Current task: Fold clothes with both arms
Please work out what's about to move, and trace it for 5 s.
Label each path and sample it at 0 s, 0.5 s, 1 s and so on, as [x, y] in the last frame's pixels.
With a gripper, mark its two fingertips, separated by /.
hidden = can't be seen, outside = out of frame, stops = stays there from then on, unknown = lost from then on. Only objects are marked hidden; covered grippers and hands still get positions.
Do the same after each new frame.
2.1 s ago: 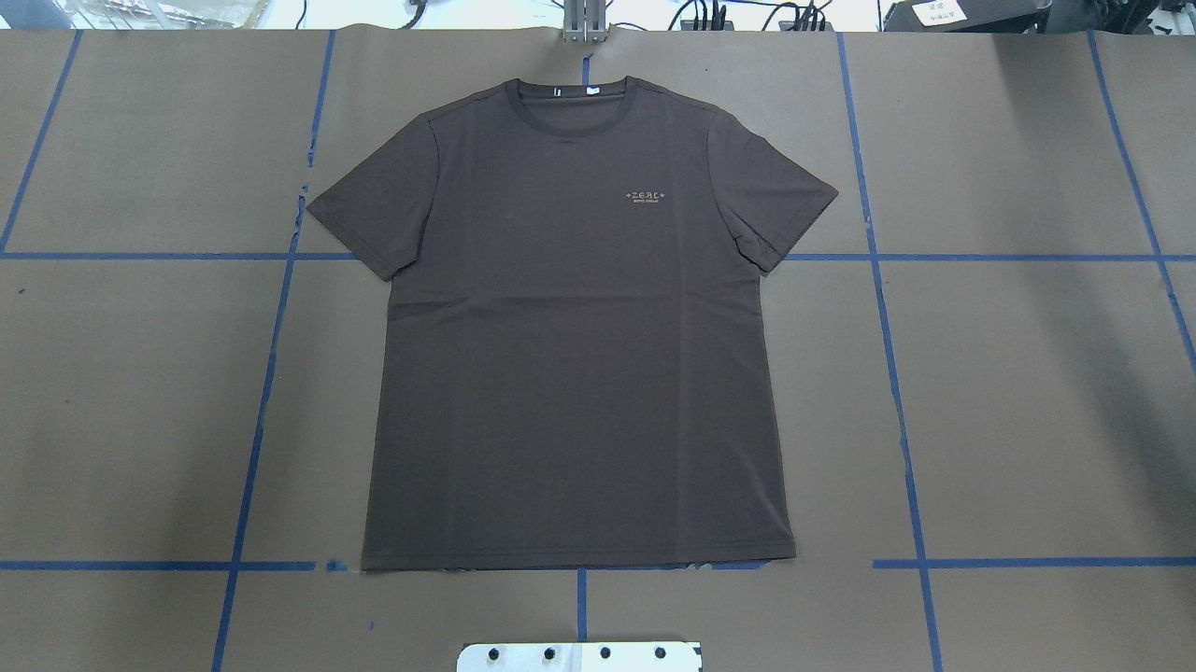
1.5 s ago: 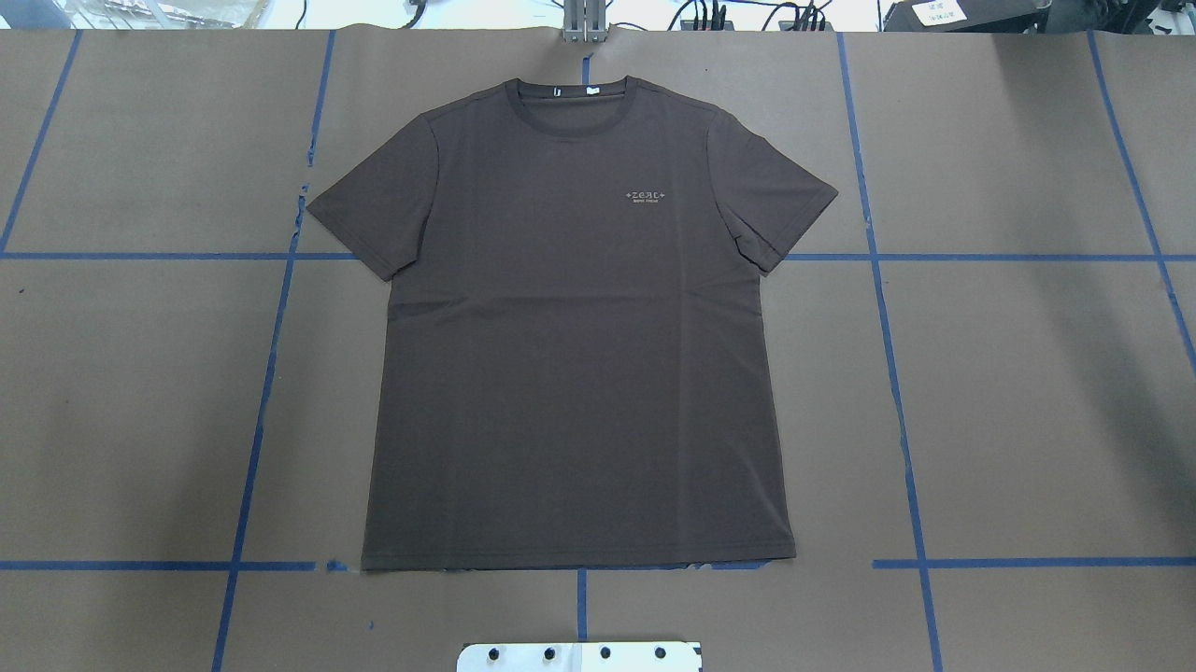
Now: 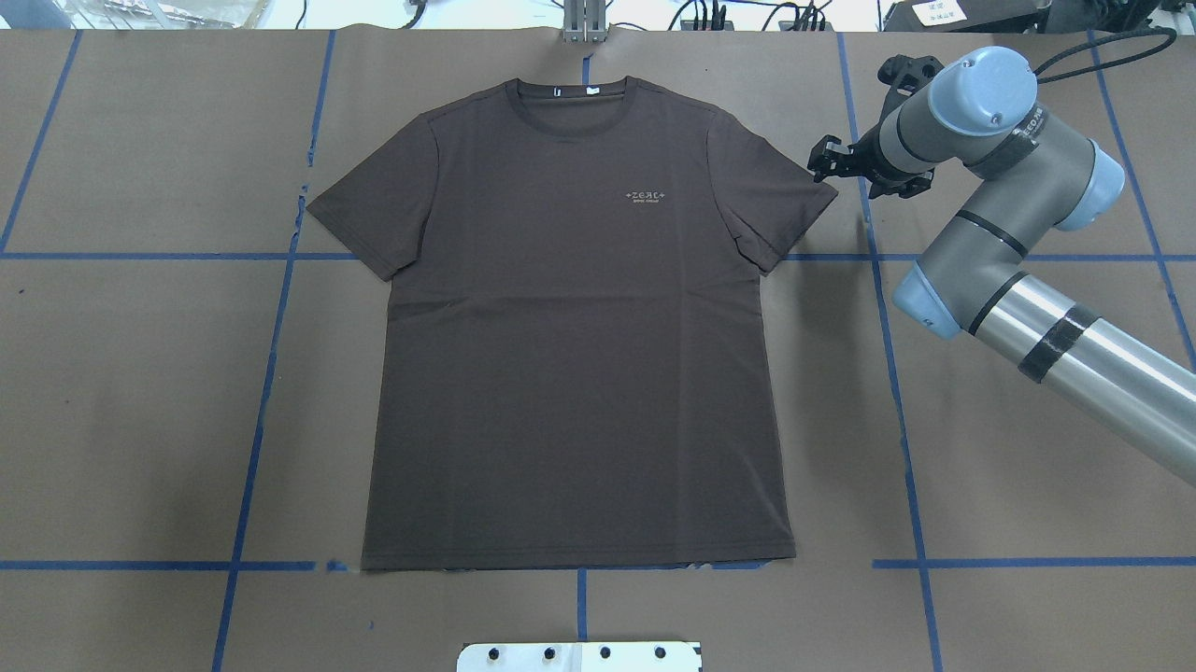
robot's left gripper: outside outside outside outside outside outside outside outside outside outside [173, 156]/[232, 151]
robot's right gripper: [817, 178]/[869, 193] [817, 190]/[861, 202] [822, 195]/[855, 204] [816, 191]/[846, 199] [823, 192]/[847, 199] [823, 186]/[836, 190] [804, 181]/[805, 182] [716, 179]/[717, 179] [672, 163]/[678, 166] [638, 164]/[677, 180] [697, 187]/[757, 216]

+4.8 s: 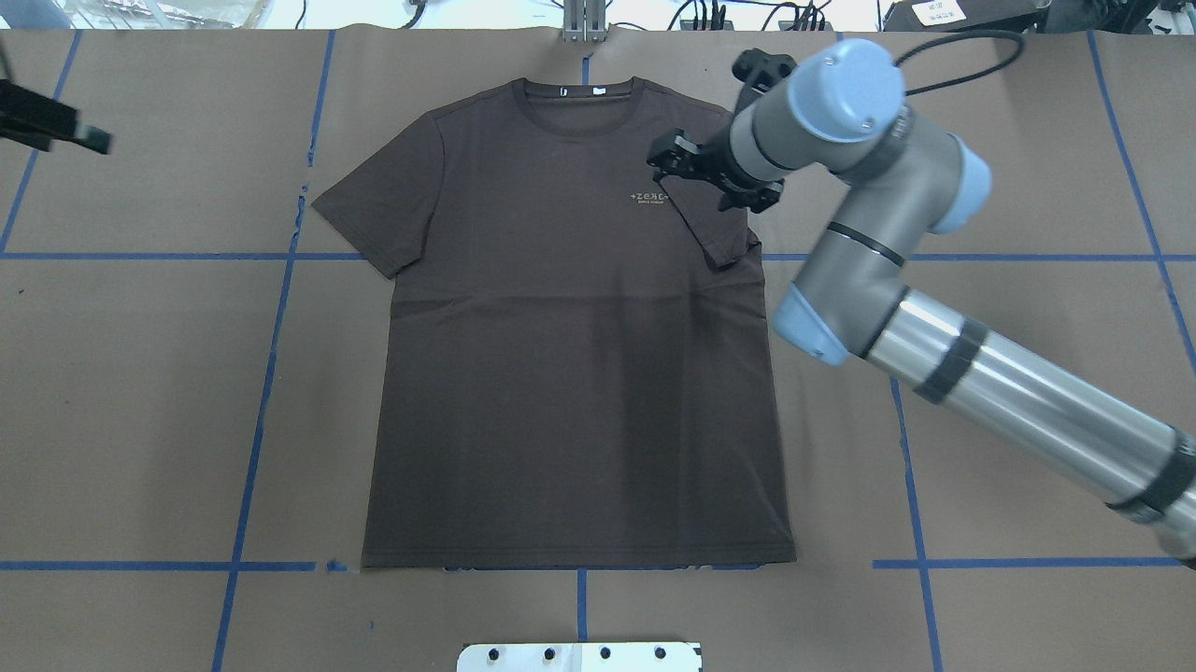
robot's left gripper: [69, 147]/[124, 149] [247, 156]/[308, 147] [323, 186]/[375, 172] [318, 196]/[365, 186] [295, 194]/[342, 188] [293, 198]/[339, 193] [299, 199]/[337, 194] [299, 201]/[335, 197] [304, 201]/[336, 198] [312, 201]/[332, 199] [337, 197]/[338, 197]
robot's right gripper: [662, 178]/[721, 205] [761, 180]/[820, 211] [813, 180]/[870, 208] stops

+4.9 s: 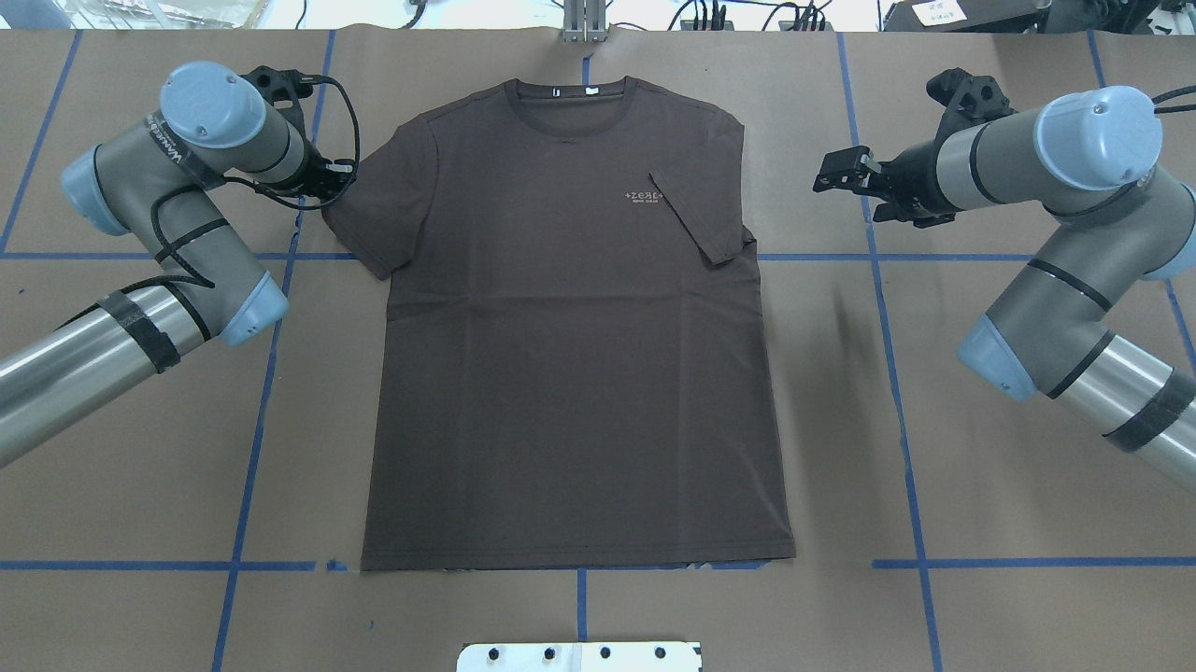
robot's left gripper: [332, 197]/[333, 197] [392, 189]/[393, 189] [447, 180]/[448, 179] [463, 170]/[466, 169] [447, 206]/[486, 197] [387, 282]/[435, 272] [381, 310]/[430, 297] [381, 313]/[432, 299] stops
robot's right gripper: [817, 186]/[872, 213] [826, 180]/[881, 208] [832, 182]/[887, 211] [826, 185]/[881, 214] [767, 237]/[821, 276] [729, 425]/[792, 465] [748, 534]/[811, 573] [755, 530]/[808, 564] [754, 520]/[804, 552] [755, 524]/[792, 548] [766, 541]/[767, 542]

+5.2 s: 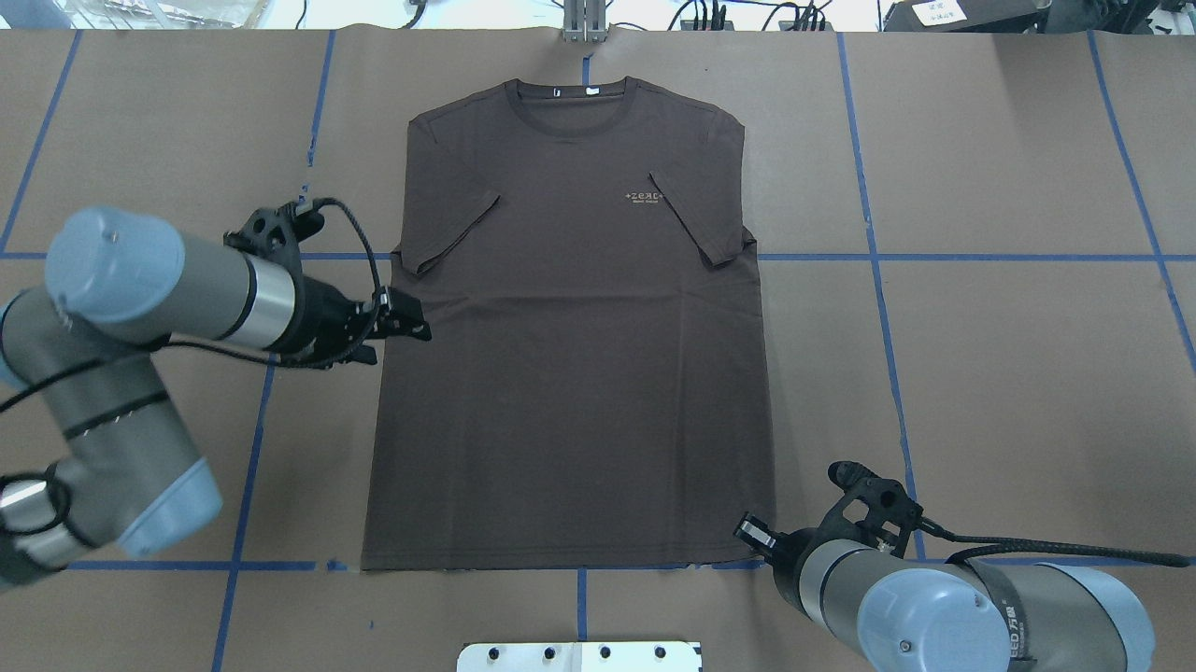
dark brown T-shirt: [576, 334] [576, 334] [576, 334] [576, 334] [576, 334] [576, 335] [576, 354] [577, 380] [576, 337] [576, 283] [572, 254]
robot's left gripper: [376, 357]/[426, 335] [347, 482]/[396, 454] [355, 540]/[403, 512] [352, 555]/[399, 528] [358, 564]/[397, 543] [379, 558]/[381, 557] [381, 588]/[383, 587] [396, 607]/[398, 606] [434, 397]/[436, 396] [407, 239]/[409, 238] [383, 182]/[385, 181]
robot's right gripper: [761, 542]/[763, 543] [758, 536]/[760, 537] [758, 535]/[760, 536] [759, 534]/[760, 536] [758, 535]/[759, 536] [757, 535]/[759, 536] [759, 560]/[761, 561] [765, 575]/[767, 577] [726, 386]/[728, 387] [739, 255]/[741, 256] [748, 189]/[749, 189]

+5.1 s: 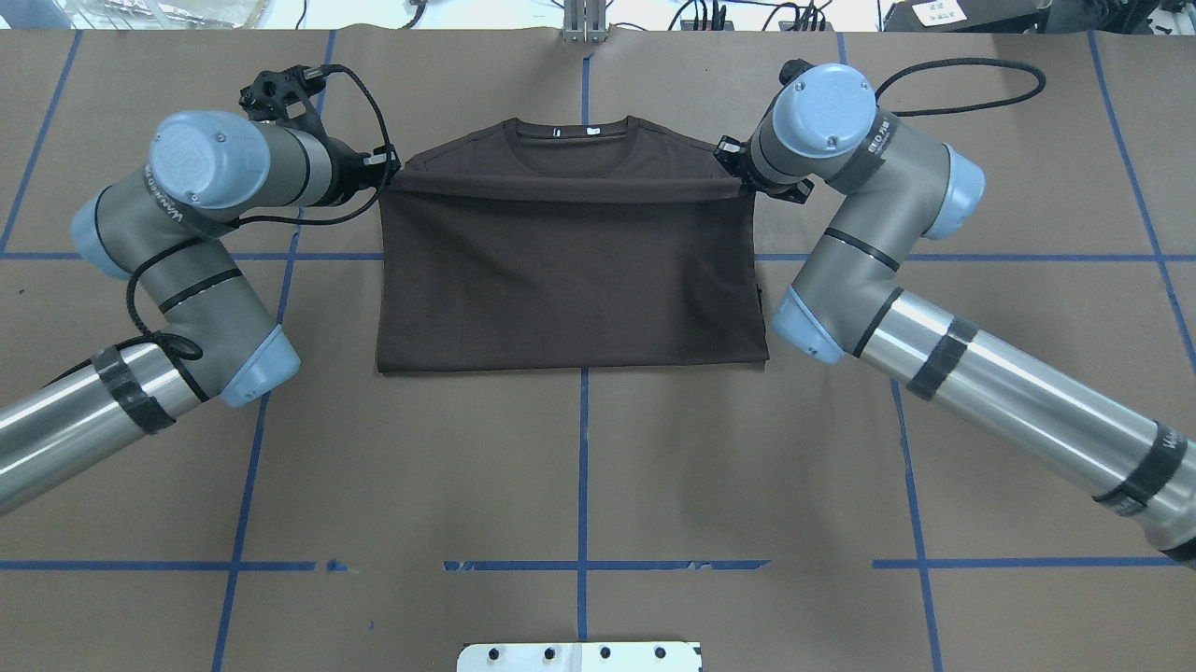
dark brown T-shirt: [572, 252] [578, 245] [579, 245] [579, 245] [579, 245] [579, 245] [579, 245] [579, 245] [590, 255] [649, 343] [699, 430]
robot's left gripper: [385, 179]/[386, 178] [407, 164]/[409, 164] [408, 160]/[411, 159] [391, 164]/[423, 151] [385, 159]/[425, 143] [384, 161]/[424, 144] [390, 157]/[430, 140] [388, 160]/[428, 143] [391, 158]/[432, 141] [414, 165]/[456, 144] [469, 215]/[514, 182]
robot's right gripper: [747, 186]/[749, 187] [752, 172]/[754, 173] [750, 168]/[751, 169] [718, 149]/[749, 166] [719, 219]/[774, 254] [740, 296]/[782, 325] [740, 327]/[781, 355] [753, 342]/[759, 346] [762, 347]/[764, 348] [819, 482]/[820, 482] [840, 642]/[843, 644]

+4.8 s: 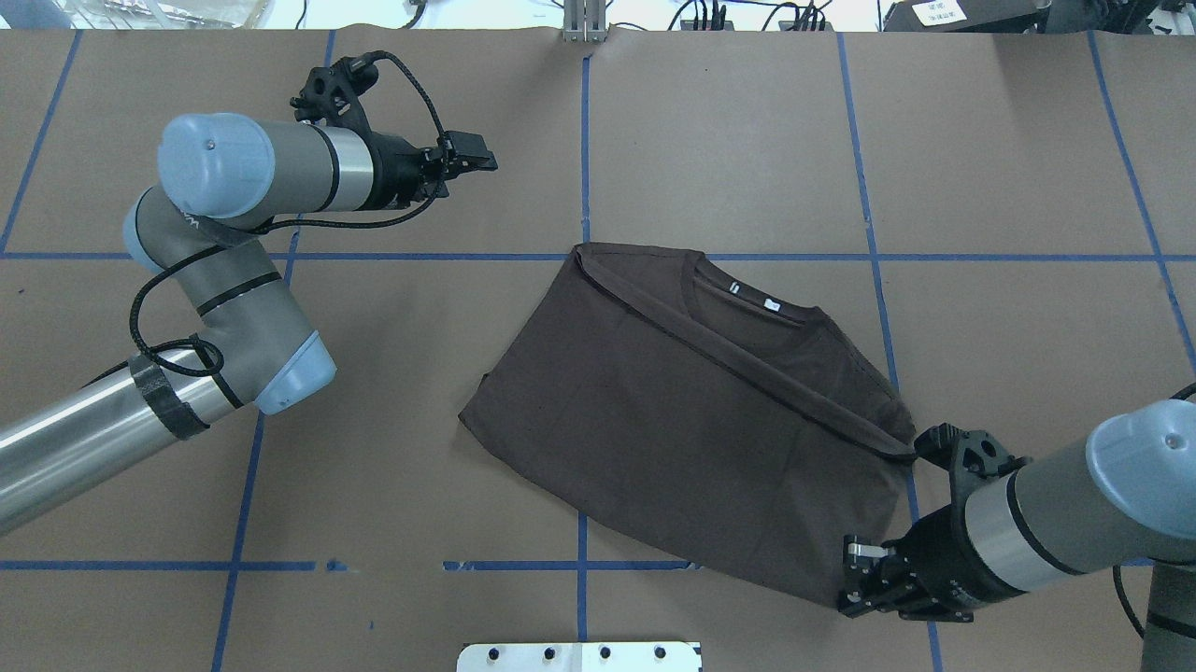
dark brown T-shirt: [699, 422] [700, 442] [701, 450] [701, 450] [702, 450] [702, 450] [685, 434] [638, 389] [591, 345] [580, 327] [579, 320]
robot's left gripper: [448, 187]/[492, 163] [467, 247]/[515, 199] [442, 345]/[491, 302] [460, 426]/[504, 396] [463, 444]/[501, 420] [475, 434]/[482, 428] [461, 424]/[462, 424] [432, 304]/[434, 303] [453, 178]/[454, 178] [473, 156]/[475, 155] [483, 143]/[485, 142]
robot's right gripper: [842, 594]/[843, 595] [818, 571]/[859, 590] [805, 394]/[868, 438] [766, 354]/[825, 397] [750, 343]/[809, 386] [751, 343]/[810, 386] [753, 342]/[811, 385] [750, 333]/[808, 376] [748, 317]/[805, 361] [702, 289]/[757, 333] [648, 293]/[705, 333]

